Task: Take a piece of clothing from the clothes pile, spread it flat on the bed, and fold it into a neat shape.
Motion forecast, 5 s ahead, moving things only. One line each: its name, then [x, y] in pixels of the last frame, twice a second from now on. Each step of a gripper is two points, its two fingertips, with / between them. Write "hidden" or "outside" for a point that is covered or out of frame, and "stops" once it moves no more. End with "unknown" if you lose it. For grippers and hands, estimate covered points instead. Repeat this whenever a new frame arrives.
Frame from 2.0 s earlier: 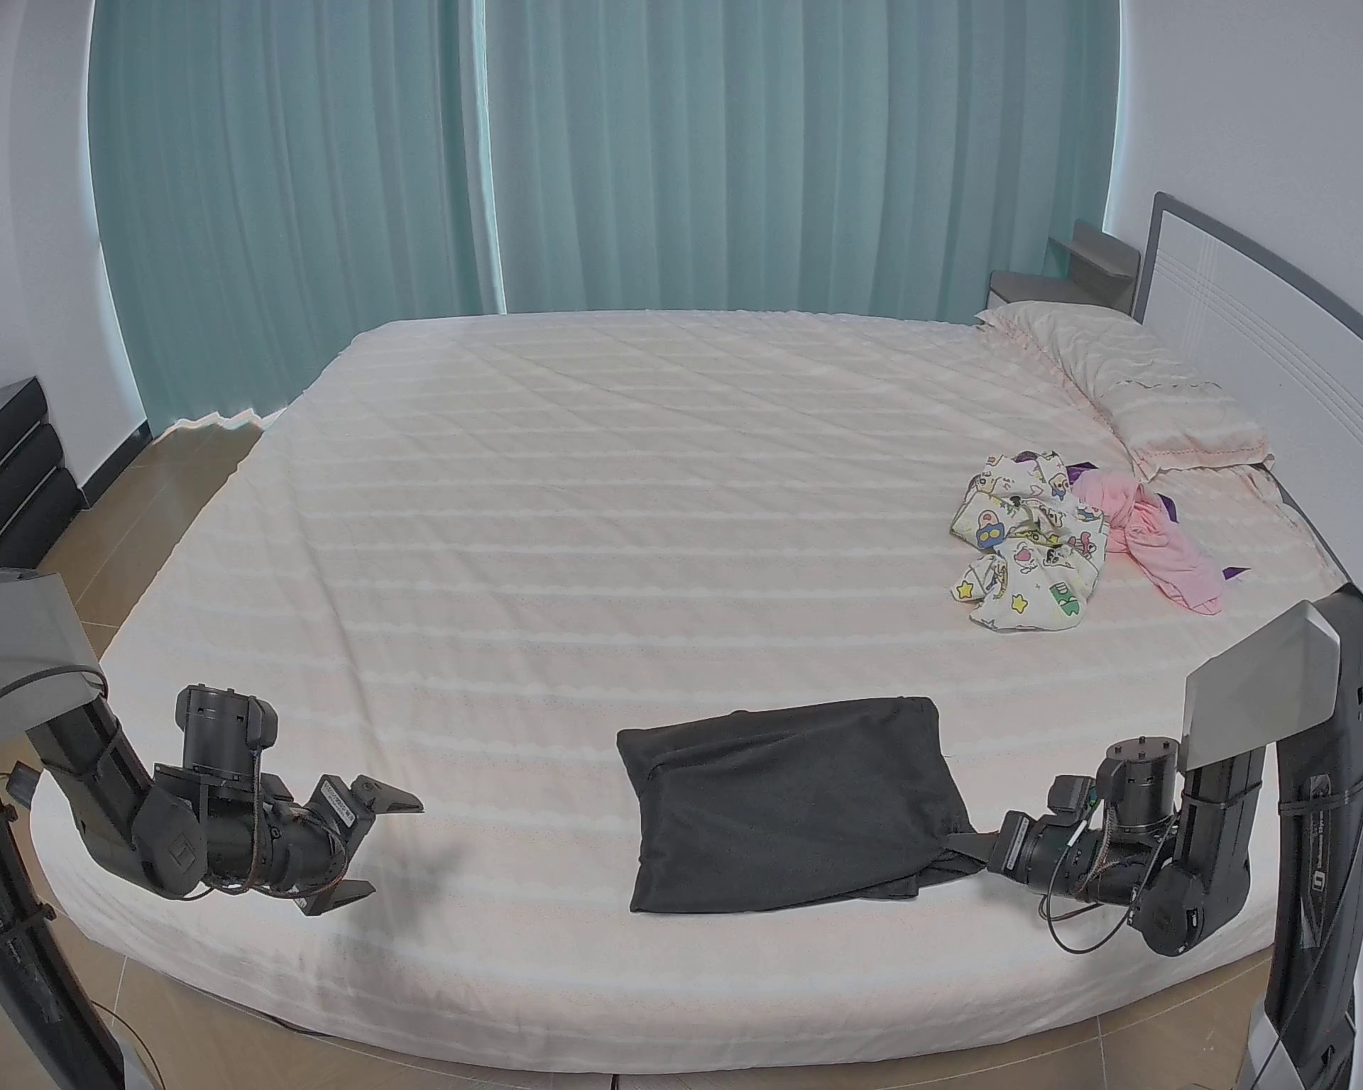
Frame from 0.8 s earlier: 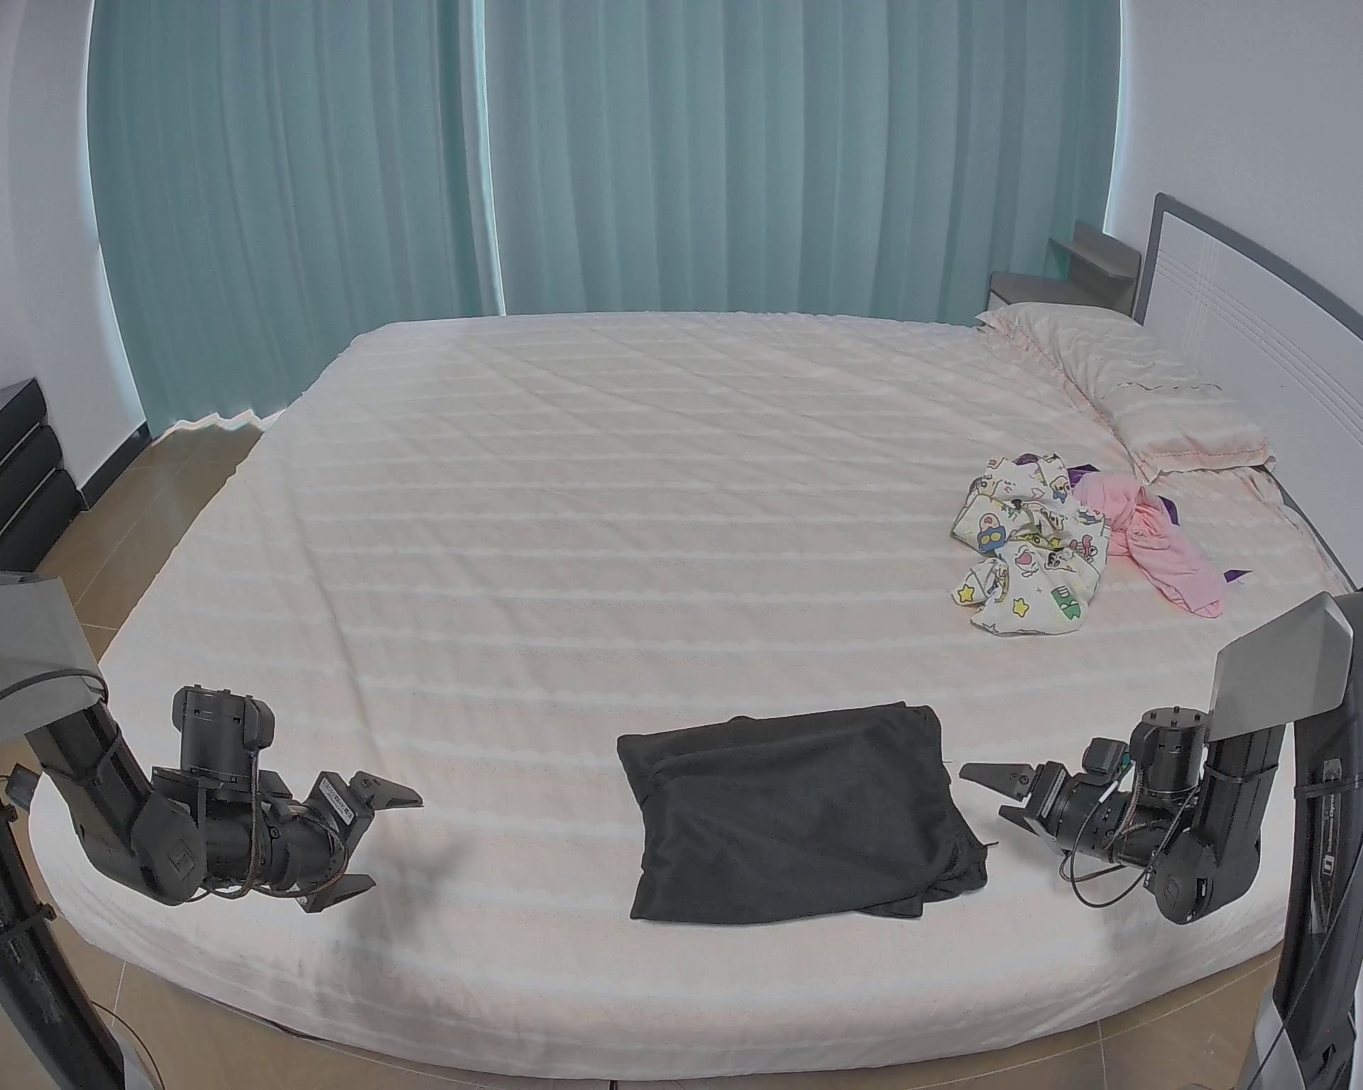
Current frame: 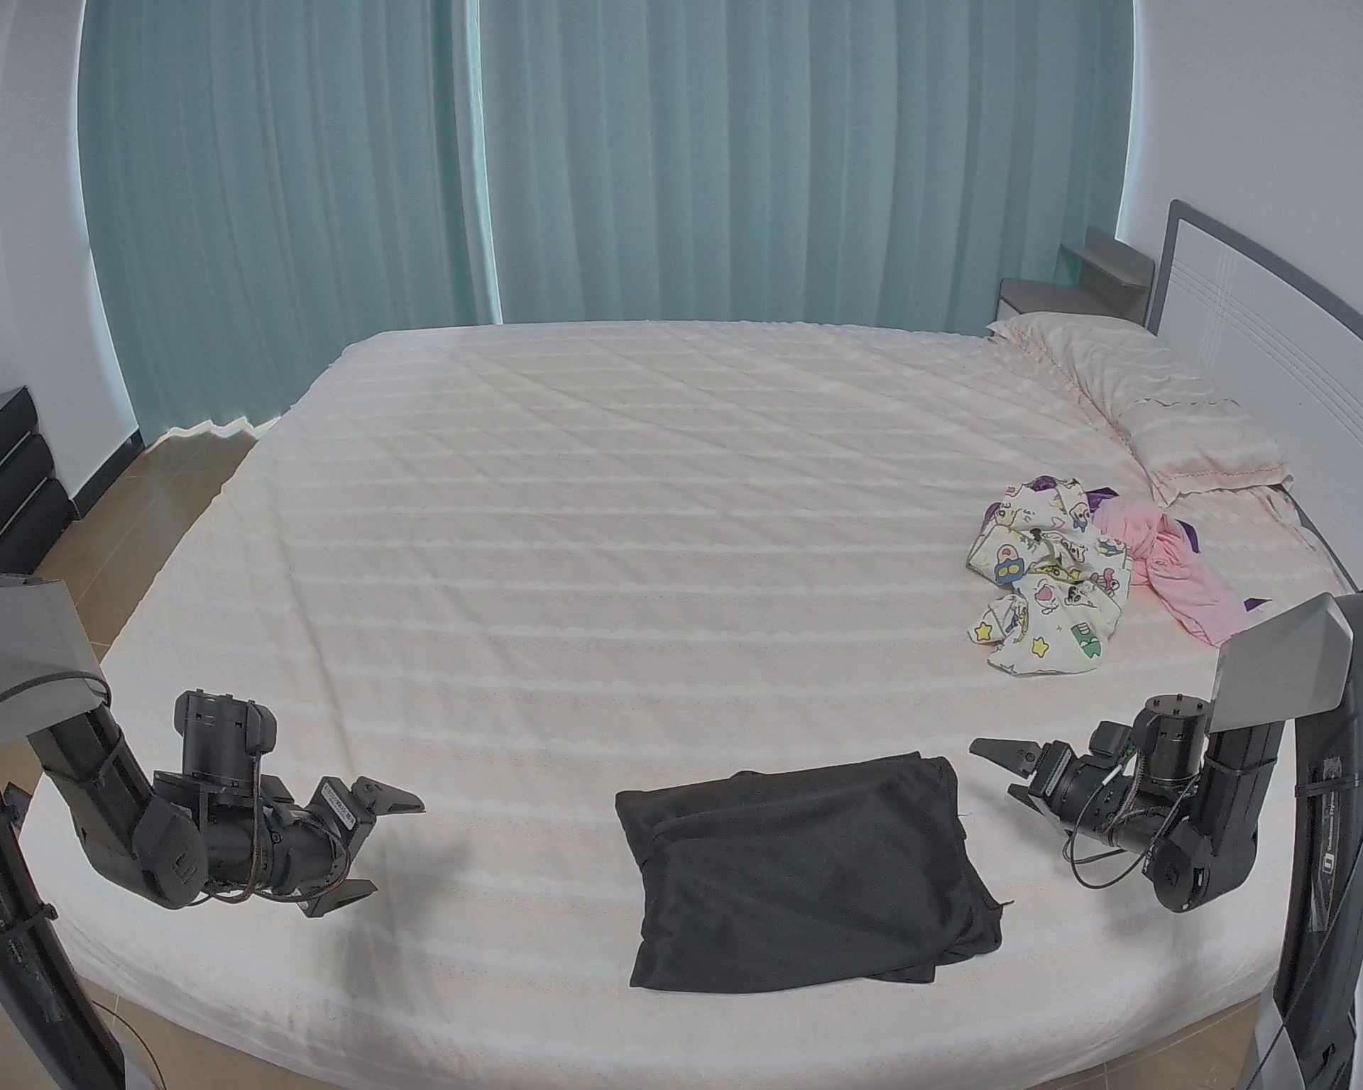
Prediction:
black shorts: [803, 877] [730, 881] [690, 886] [658, 893] [626, 899] [618, 901] [615, 900] [615, 899] [620, 903] [603, 907] [594, 907]
robot's left gripper: [372, 884]/[418, 806] [375, 897]/[425, 822] [404, 895]/[467, 832] [419, 868]/[500, 846] [441, 886]/[521, 867] [473, 894]/[487, 891] [463, 887]/[469, 885] [453, 883]/[459, 881] [442, 880]/[449, 878] [429, 872]/[435, 870] [420, 865]/[426, 862]

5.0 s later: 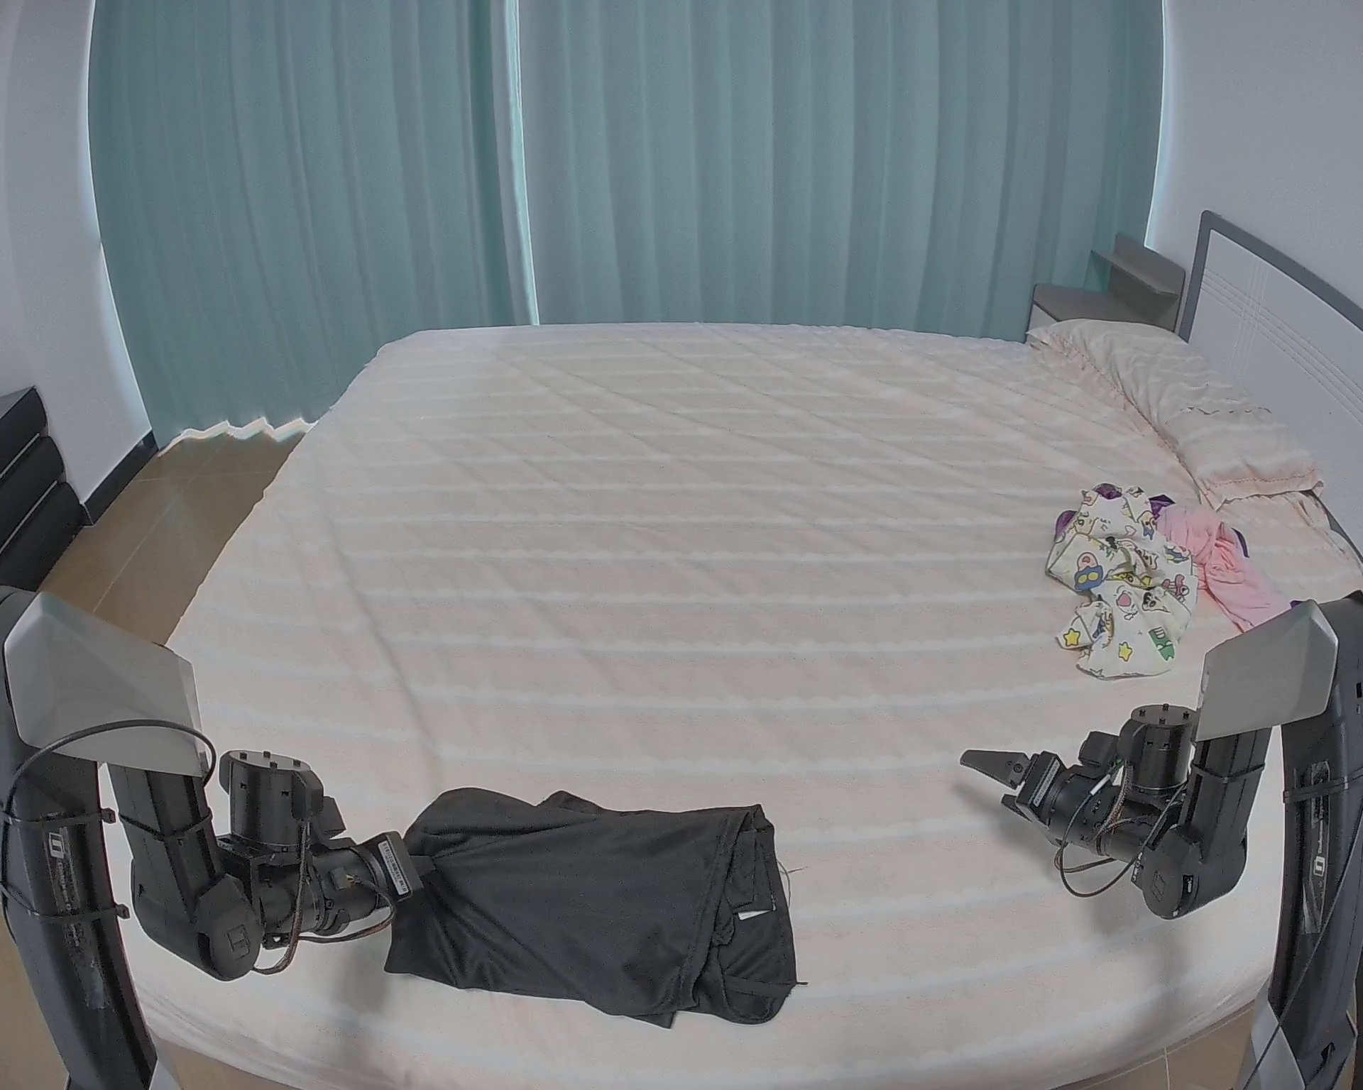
black shorts: [594, 907] [601, 922] [601, 924] [601, 903] [616, 886] [680, 888] [693, 897] stops
robot's left gripper: [420, 865]/[426, 862] [410, 880]/[448, 864] [381, 852]/[445, 806] [381, 846]/[444, 800] [370, 837]/[428, 788] [361, 834]/[418, 788] [361, 835]/[418, 789] [361, 840]/[418, 794] stops
robot's right gripper: [966, 755]/[1005, 796] [966, 755]/[1006, 797] [921, 775]/[968, 813] [907, 790]/[956, 826] [840, 814]/[899, 846] [751, 895]/[822, 912] [746, 921]/[818, 934] [807, 962]/[810, 963] [849, 977]/[855, 976] [804, 869]/[875, 874] [812, 783]/[873, 803]

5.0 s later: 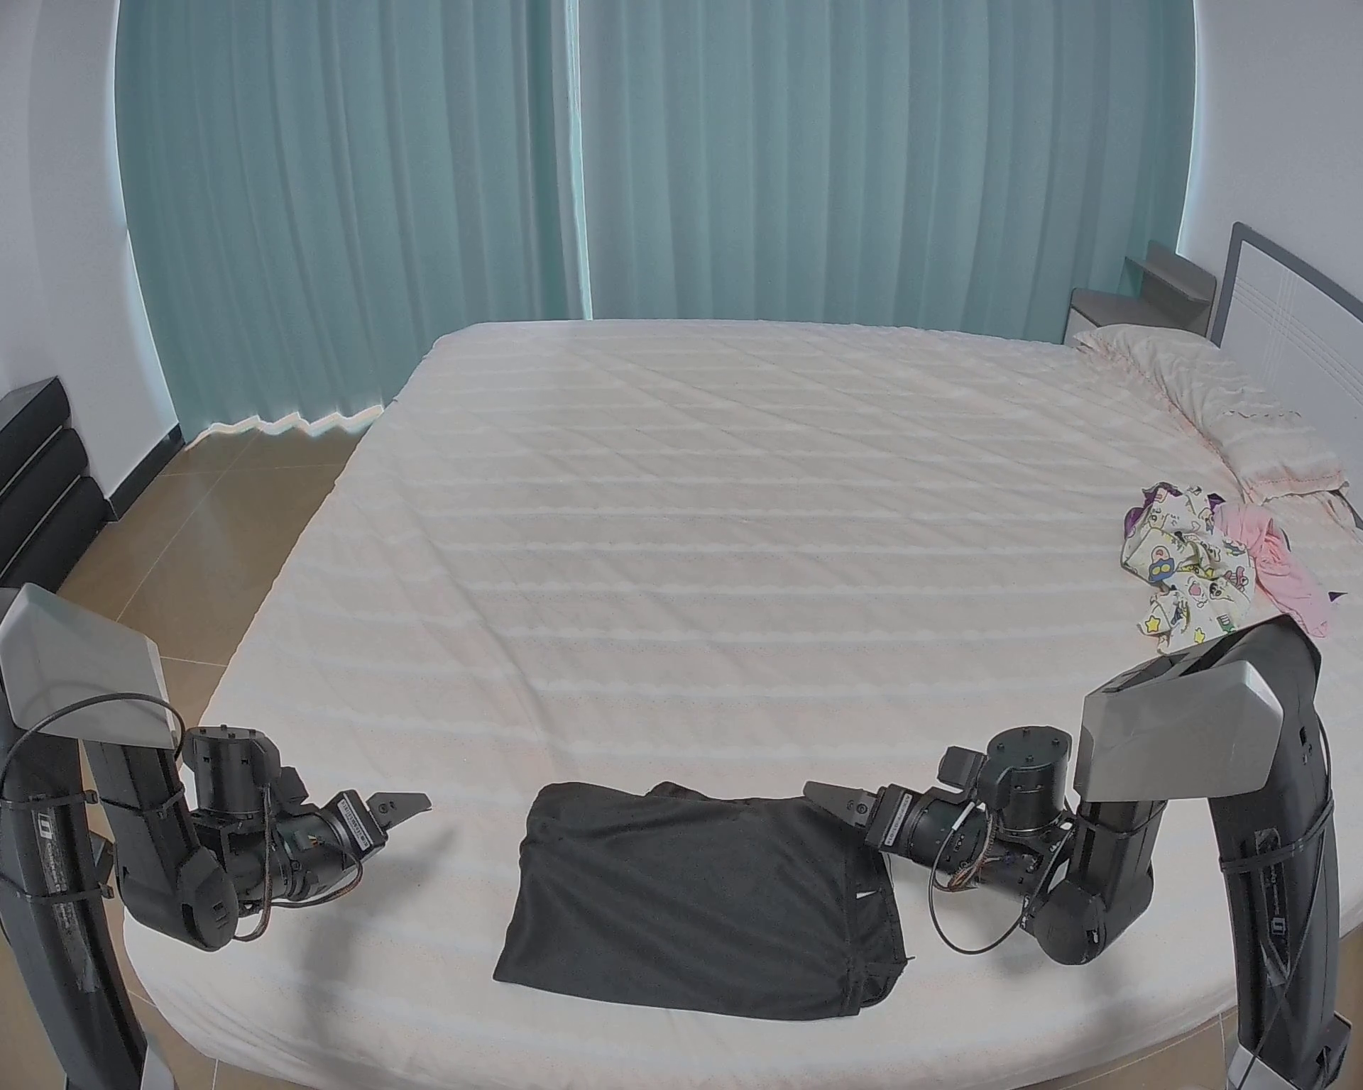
robot's left gripper: [367, 846]/[425, 801] [367, 847]/[425, 802] [367, 848]/[424, 802] [367, 849]/[425, 803] [368, 851]/[425, 806] [368, 842]/[432, 794] [318, 806]/[383, 752] [226, 819]/[296, 772] [138, 861]/[208, 840] [63, 904]/[135, 915] [37, 900]/[113, 920]
robot's right gripper: [812, 783]/[873, 803] [855, 786]/[858, 787] [875, 769]/[877, 770] [873, 768]/[889, 776] [890, 753]/[943, 789] [941, 746]/[994, 793] [1010, 721]/[1060, 776] [1123, 716]/[1174, 764] [1229, 815]/[1274, 830] [1283, 890]/[1334, 875] [1304, 893]/outside

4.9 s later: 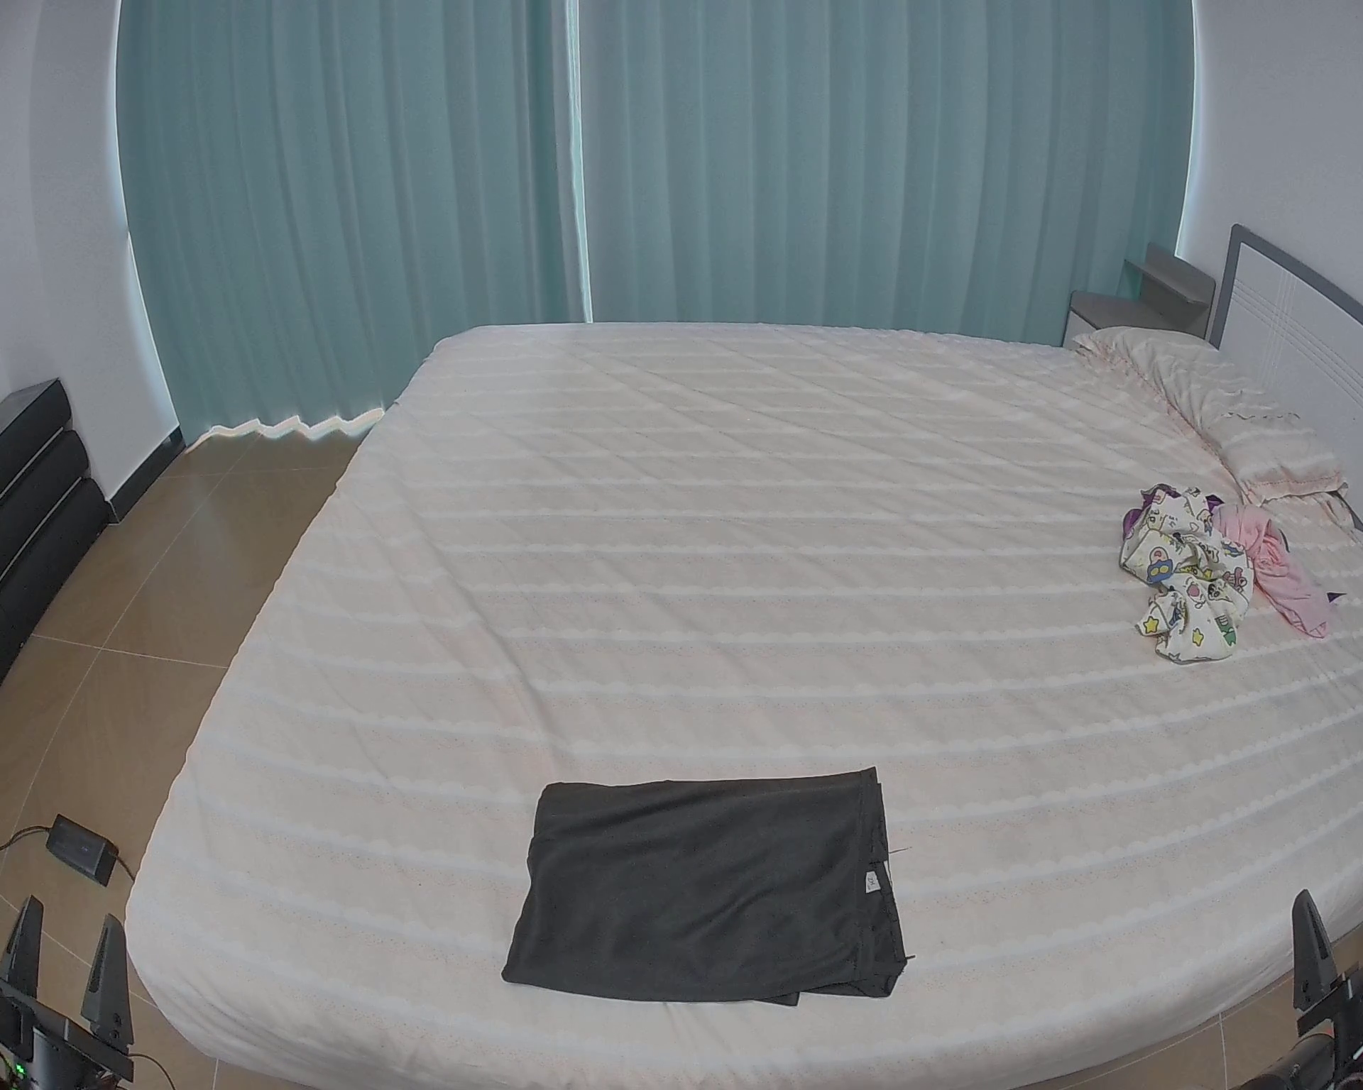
robot's left gripper: [37, 901]/[113, 919] [59, 905]/[151, 951] [74, 911]/[172, 970] stops
robot's right gripper: [1306, 889]/outside [1286, 912]/outside [1282, 914]/[1362, 856] [1309, 890]/outside [1270, 934]/[1358, 848] [1250, 963]/[1343, 856] [1275, 925]/[1351, 863] [1319, 883]/outside [1265, 936]/[1342, 869] [1278, 921]/[1344, 873] [1273, 925]/[1355, 861]

